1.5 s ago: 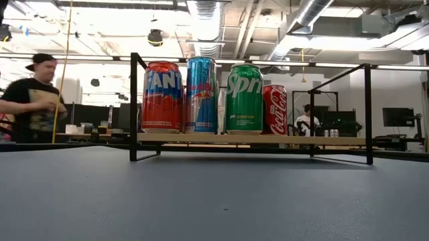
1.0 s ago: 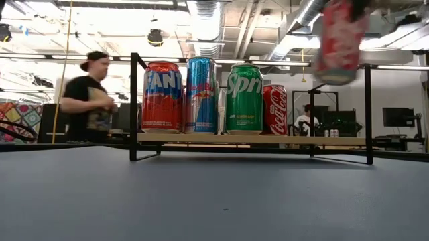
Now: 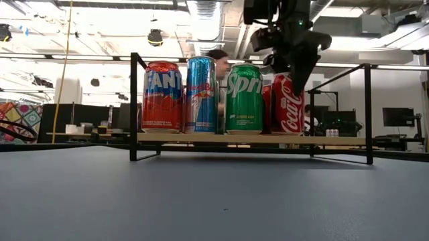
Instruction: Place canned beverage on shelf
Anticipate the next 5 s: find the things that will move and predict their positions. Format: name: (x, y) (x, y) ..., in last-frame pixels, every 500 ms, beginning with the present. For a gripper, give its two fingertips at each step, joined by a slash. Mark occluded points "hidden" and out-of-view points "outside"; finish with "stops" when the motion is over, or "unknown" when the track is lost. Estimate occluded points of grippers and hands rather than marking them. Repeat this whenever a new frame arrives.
red Coca-Cola can: (288, 103) (287, 104) (285, 105) (285, 105) (285, 105) (282, 106) stops
right gripper: (297, 96)/(283, 94) (298, 95)/(282, 93) (300, 95)/(282, 92) (313, 74)/(306, 71) (310, 76)/(307, 73) (299, 85)/(296, 83) outside outside outside outside outside

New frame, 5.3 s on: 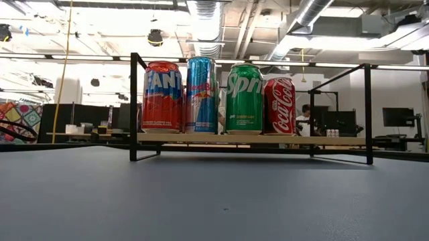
red Coca-Cola can: hidden hidden hidden (426, 95) (347, 102) (308, 108) (301, 112) stops
left gripper: outside outside outside outside outside outside outside outside outside (328, 33)/(305, 54) (323, 62)/(304, 70)
right gripper: outside outside outside outside (334, 30)/(341, 36) (298, 40)/(307, 49) outside outside outside outside outside

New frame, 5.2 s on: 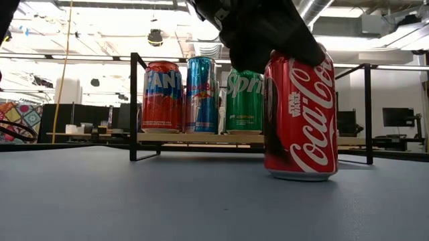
red Coca-Cola can: (301, 112) (324, 59) (311, 55) (292, 74) (290, 90) (290, 95) (289, 99) stops
left gripper: (322, 62)/(305, 70) (339, 10)/(322, 17) (324, 19)/(308, 28) (306, 44)/(292, 51) (304, 62)/(290, 67) (304, 69)/(290, 73) (303, 72)/(288, 77) (302, 71)/(285, 77) (305, 59)/(289, 67) (304, 52)/(288, 60) (313, 24)/(302, 38)

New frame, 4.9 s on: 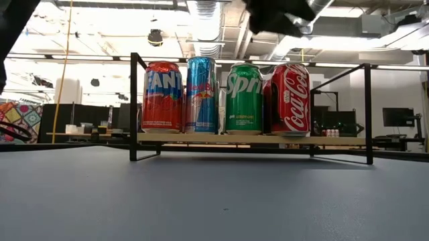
left gripper: (314, 18)/(301, 35) (311, 46)/(304, 46) (300, 72)/(295, 71) outside outside outside outside outside outside outside outside

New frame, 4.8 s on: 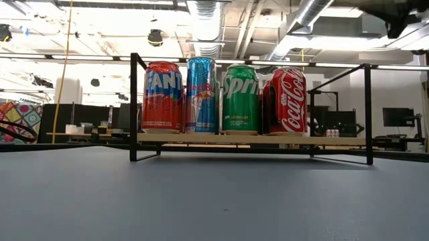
left gripper: outside outside (84, 0)/(77, 0) (80, 0)/(73, 0) (76, 0)/(69, 0) (73, 12)/(67, 13) (71, 28)/(66, 28) (68, 43)/(64, 44) (67, 50)/(64, 51) (66, 54)/(63, 55) (66, 53)/(62, 55)
right gripper: (347, 0)/(350, 1) (354, 10)/(356, 11) (359, 18)/(361, 20) (360, 21)/(362, 23) (361, 24)/(363, 26) (358, 31)/(360, 33) (355, 40)/(357, 42) (351, 48)/(353, 50) stops

